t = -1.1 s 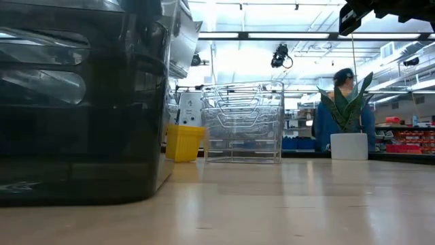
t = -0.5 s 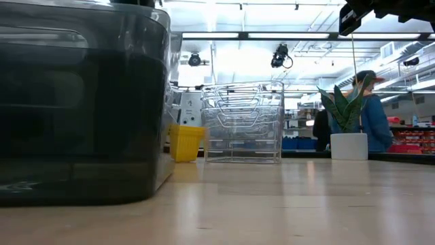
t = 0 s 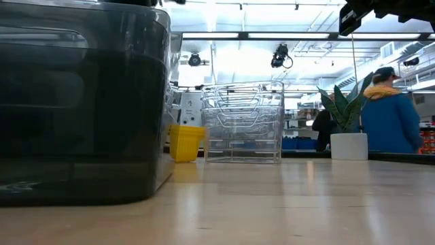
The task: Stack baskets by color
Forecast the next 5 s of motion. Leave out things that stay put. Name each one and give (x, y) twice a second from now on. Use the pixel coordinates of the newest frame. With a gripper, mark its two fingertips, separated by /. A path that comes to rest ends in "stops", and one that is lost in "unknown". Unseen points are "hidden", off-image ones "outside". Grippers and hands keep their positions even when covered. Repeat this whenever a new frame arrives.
smoky translucent plastic basket: (71, 86) (67, 83) (58, 82) stops
stack of dark plastic baskets: (73, 112) (69, 113) (61, 114) stops
robot's left gripper: (142, 57)/(137, 52) (135, 72)/(134, 72) (134, 77)/(133, 76) (134, 86)/(127, 81) (143, 74)/(132, 66) (151, 40)/(145, 28) (139, 27)/(131, 15) (117, 35)/(107, 25) (99, 44)/(89, 36) (91, 27)/(78, 20) (87, 31)/(74, 18)
robot's right gripper: outside outside outside outside outside (350, 6)/(350, 7) (345, 11)/(344, 12) stops

